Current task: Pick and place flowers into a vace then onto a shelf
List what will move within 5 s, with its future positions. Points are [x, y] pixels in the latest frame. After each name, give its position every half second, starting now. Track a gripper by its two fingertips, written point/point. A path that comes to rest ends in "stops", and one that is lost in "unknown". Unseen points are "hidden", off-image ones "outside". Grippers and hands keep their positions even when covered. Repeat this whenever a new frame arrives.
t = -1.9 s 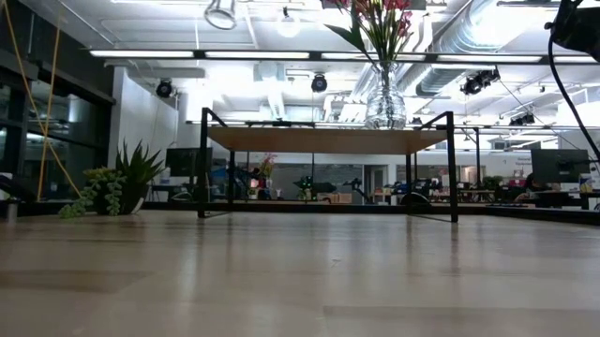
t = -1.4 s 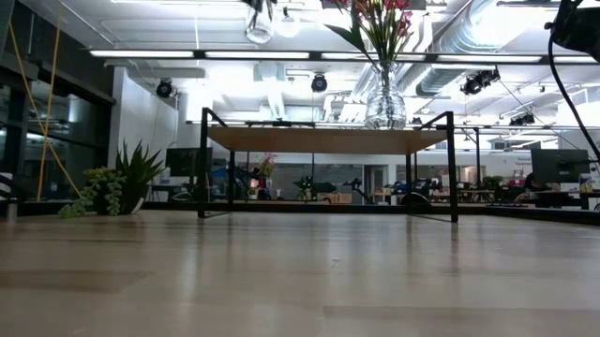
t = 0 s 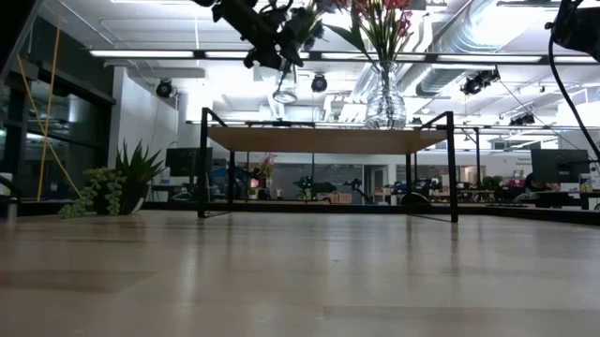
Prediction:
slender clear glass vase: [286, 79] [290, 90] [277, 91] [265, 87] [267, 76] [268, 75] [266, 85] [261, 95] [257, 98] stops
blue and purple flower bouquet: [298, 28] [300, 38] [286, 37] [273, 33] [273, 23] [278, 21] [276, 28] [270, 35] [267, 37] stops
robot's left gripper: [288, 69]/[299, 63] [292, 79]/[304, 73] [286, 89]/[297, 82] [266, 78]/[275, 69] [268, 69]/[277, 58] [276, 64]/[286, 53] [272, 78]/[284, 68] [263, 83]/[276, 76] [258, 84]/[272, 78] [258, 89]/[272, 83] [256, 95]/[270, 88]

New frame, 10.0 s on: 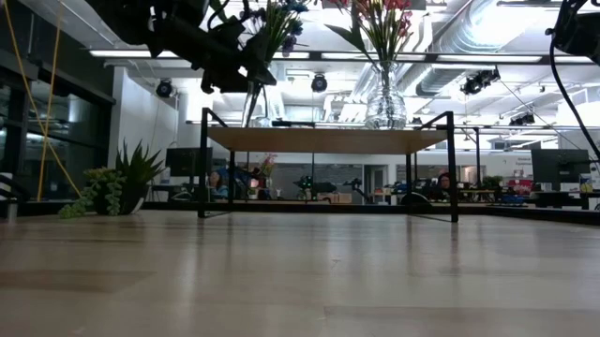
robot's left gripper: [260, 88]/[277, 80] [259, 91]/[277, 84] [247, 85]/[272, 77] [237, 78]/[260, 67] [230, 62]/[248, 43] [234, 36]/outside outside outside outside outside [158, 14]/outside

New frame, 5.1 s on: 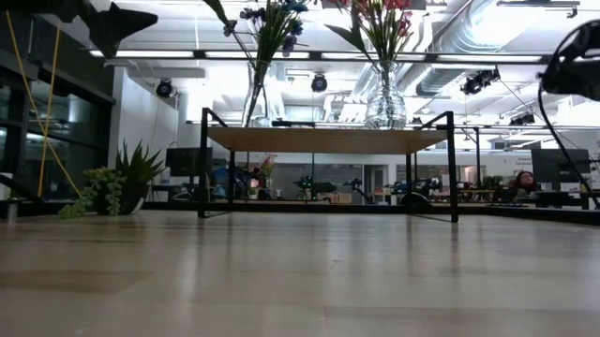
robot's left gripper: [158, 17]/outside [158, 21]/outside [164, 38]/outside [165, 49]/[146, 5] [164, 57]/[147, 15] [162, 77]/[148, 44] [151, 75]/[134, 45] [149, 62]/[117, 25] [149, 76]/[125, 45] [149, 79]/[128, 51] [145, 77]/[109, 40]
robot's right gripper: outside outside outside outside outside/[502, 25] outside/[487, 45] [526, 16]/[477, 61] [549, 4]/[485, 52] [519, 34]/[471, 70] [522, 32]/[472, 68] [538, 25]/[479, 65]

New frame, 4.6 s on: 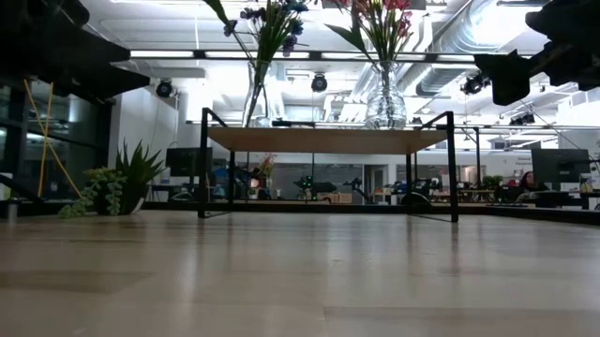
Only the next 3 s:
robot's left gripper: [149, 79]/[128, 51] [142, 82]/[103, 45] [139, 94]/[100, 59] stops
robot's right gripper: [523, 33]/[472, 68] [538, 25]/[479, 65] stops

